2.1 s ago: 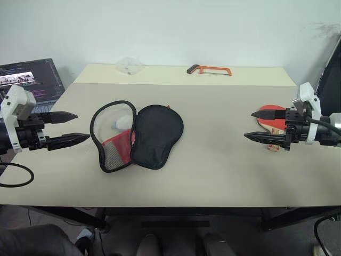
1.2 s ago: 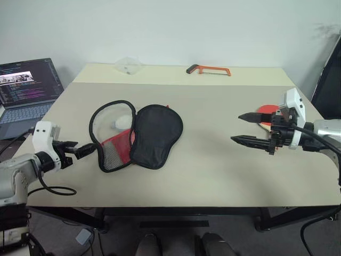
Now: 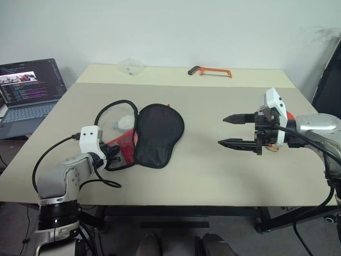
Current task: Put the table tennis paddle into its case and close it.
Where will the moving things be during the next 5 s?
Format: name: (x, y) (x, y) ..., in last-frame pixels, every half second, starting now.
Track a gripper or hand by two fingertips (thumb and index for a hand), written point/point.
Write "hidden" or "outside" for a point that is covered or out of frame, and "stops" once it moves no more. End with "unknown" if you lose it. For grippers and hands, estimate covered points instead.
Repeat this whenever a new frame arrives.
red and black paddle case: (139, 134) (139, 134) (140, 134) (143, 133) (160, 128) (178, 122) (194, 117) (203, 114) (205, 113) (201, 114) (197, 114)
blue and white plush zipper charm: (125, 123) (126, 123) (127, 122) (130, 122) (139, 115) (147, 109) (157, 104) (164, 107) stops
left gripper: (113, 153)/(120, 148) (114, 153)/(120, 148) (115, 153)/(123, 149) (119, 152)/(127, 148) (134, 140)/(140, 137) (149, 128)/(153, 126) (165, 119)/(168, 117) (176, 117)/(179, 116) (175, 117)/(180, 118) (163, 118)/(170, 122) (151, 119)/(161, 127)
right gripper: (223, 120)/(217, 142) (223, 120)/(218, 141) (223, 120)/(218, 141) (223, 120)/(218, 141) (223, 118)/(217, 139) (223, 116)/(216, 137) (223, 114)/(216, 135) (224, 111)/(215, 131) (232, 111)/(226, 128) (251, 116)/(253, 127) (270, 121)/(280, 127)

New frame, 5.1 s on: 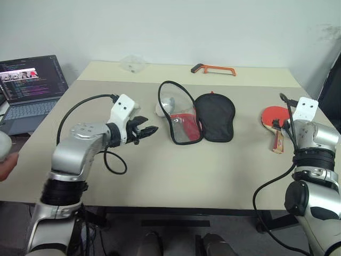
red and black paddle case: (196, 114) (195, 114) (193, 114) (189, 114) (190, 114) (192, 114) (192, 114) (192, 114) (193, 114) (196, 114) (199, 113)
red table tennis paddle: (277, 125) (273, 121) (268, 116) (246, 100) (222, 102) (211, 109) (210, 113) (210, 113) (212, 113) (214, 113) (216, 113)
left gripper: (148, 119)/(159, 128) (147, 118)/(156, 128) (145, 115)/(154, 125) (143, 115)/(152, 124) (143, 119)/(152, 128) (143, 122)/(152, 131) (143, 122)/(152, 130) (140, 120)/(150, 129) (134, 116)/(143, 124) (141, 117)/(147, 120) (162, 117)/(166, 119)
right gripper: (273, 122)/(285, 126) (267, 125)/(278, 128) (263, 125)/(271, 127) (244, 114)/(250, 115) (223, 117)/(229, 118) (213, 124)/(219, 125) (210, 127)/(218, 127) (209, 118)/(221, 120) (218, 104)/(221, 112) (225, 108)/(211, 121) (224, 111)/(211, 126)

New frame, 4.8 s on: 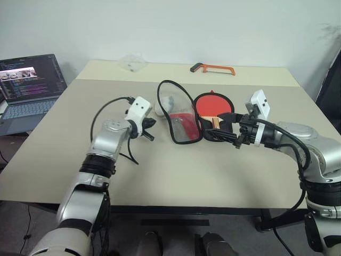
red and black paddle case: (196, 114) (205, 112) (215, 114) (214, 115) (214, 115) (214, 115) (207, 115) (206, 115) (204, 115) (201, 128) (198, 145)
red table tennis paddle: (214, 113) (218, 114) (215, 113) (215, 113) (215, 113) (215, 113) (208, 113) (206, 113) (205, 113) (201, 125) (198, 142)
blue and white plush zipper charm: (164, 107) hidden (166, 107) (166, 107) (164, 107) (164, 107) (159, 107) (158, 107) (158, 107) (159, 110) (159, 116)
left gripper: (152, 119)/(157, 121) (176, 114)/(180, 116) (207, 121)/(211, 123) (165, 105)/(170, 111) (144, 115)/(158, 130) (148, 114)/(162, 130) (150, 115)/(164, 132) stops
right gripper: (217, 116)/(205, 131) (234, 105)/(221, 119) (256, 87)/(238, 101) (244, 105)/(241, 108) (244, 111)/(253, 126) (226, 125)/(233, 138) (213, 123)/(221, 137) (209, 123)/(216, 134) (208, 125)/(211, 132) (205, 141)/(206, 146) (204, 165)/(205, 170)

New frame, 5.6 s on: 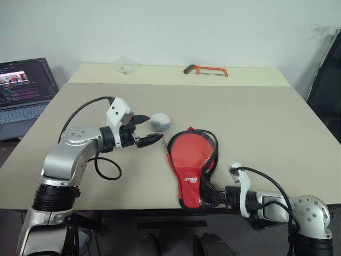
red and black paddle case: (194, 167) (196, 167) (199, 166) (201, 167) (201, 167) (201, 167) (201, 167) (201, 167) (201, 167) (203, 168) (204, 169)
red table tennis paddle: (193, 163) (196, 163) (198, 163) (200, 163) (200, 163) (200, 163) (200, 163) (200, 163) (200, 163) (202, 164) (203, 165)
blue and white plush zipper charm: (160, 122) (163, 121) (166, 121) (169, 121) (169, 121) (169, 119) (169, 116) hidden hidden (215, 104) (228, 107)
left gripper: (150, 118)/(164, 135) (150, 110)/(165, 125) (149, 100)/(165, 111) (159, 108)/(173, 118) (166, 113)/(178, 123) (170, 118)/(176, 122) (171, 116)/(175, 120) (186, 110)/(190, 113) (201, 109)/(205, 113) (212, 107)/(216, 110) (228, 106)/(232, 107)
right gripper: (203, 194)/(204, 198) (203, 163)/(197, 171) (205, 123)/(190, 136) (196, 136)/(184, 144) (192, 145)/(183, 150) (191, 149)/(183, 153) (189, 151)/(181, 156) (185, 158)/(178, 163) (185, 159)/(179, 165) (188, 162)/(181, 167) (188, 163)/(182, 169)
human hand on the left: outside outside outside outside outside outside (13, 67)/(9, 62) (52, 66)/(43, 56) (63, 84)/(60, 68) (68, 114)/(91, 102) (62, 145)/(94, 125)

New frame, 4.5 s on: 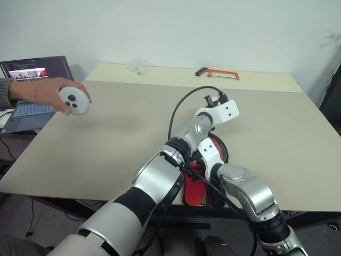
red and black paddle case: (203, 168) (204, 169) (201, 172) (197, 172) (196, 171) (199, 169) stops
red table tennis paddle: (202, 164) (203, 165) (201, 169) (196, 168) (196, 167) (199, 165) stops
blue and white plush zipper charm: (215, 104) (228, 107) (223, 116) (204, 118) (204, 115) (208, 114) stops
left gripper: (212, 107)/(216, 110) (228, 106)/(232, 107) (226, 110)/(231, 112) (220, 122)/(226, 147) (233, 116)/(236, 141) (184, 113)/(192, 134) (185, 132)/(196, 150) (190, 141)/(206, 151) (197, 144)/(209, 153) (202, 145)/(213, 153) (203, 146)/(215, 154)
right gripper: (188, 162)/(181, 167) (188, 163)/(182, 169) (188, 165)/(181, 172) (182, 164)/(176, 173) (177, 153)/(168, 177) (224, 157)/(220, 179) (228, 115)/(216, 128) (219, 104)/(208, 108) (211, 110)/(201, 114) (208, 115)/(202, 118) (209, 114)/(204, 118)
human hand on the left: (68, 114)/(91, 102) (62, 145)/(94, 125) (50, 145)/(84, 125) outside outside outside outside outside (2, 91)/(23, 101) (5, 94)/(37, 107) (2, 98)/(31, 107)

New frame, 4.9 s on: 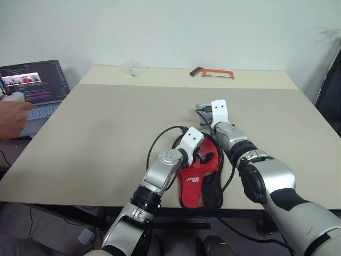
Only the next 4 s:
blue and white plush zipper charm: (206, 113) (212, 109) (225, 117) (237, 131) (242, 150) (238, 179) (234, 208) (232, 212) (233, 194)
left gripper: (202, 146)/(214, 154) (205, 146)/(217, 154) (209, 148)/(221, 156) (209, 148)/(222, 156) (209, 148)/(222, 156) (210, 149)/(222, 157) (210, 149)/(222, 157) (207, 149)/(219, 158) (200, 148)/(213, 160)
right gripper: (208, 115)/(202, 118) (214, 110)/(210, 114) (231, 114)/(227, 119) (248, 128)/(246, 133) (253, 153)/(250, 157) (249, 184)/(247, 190) (246, 215)/(243, 222) (245, 214)/(243, 224) (245, 182)/(247, 197)
human hand on the left: (2, 97)/(34, 106) (2, 103)/(23, 112) (2, 130)/(23, 138) outside outside outside outside outside outside

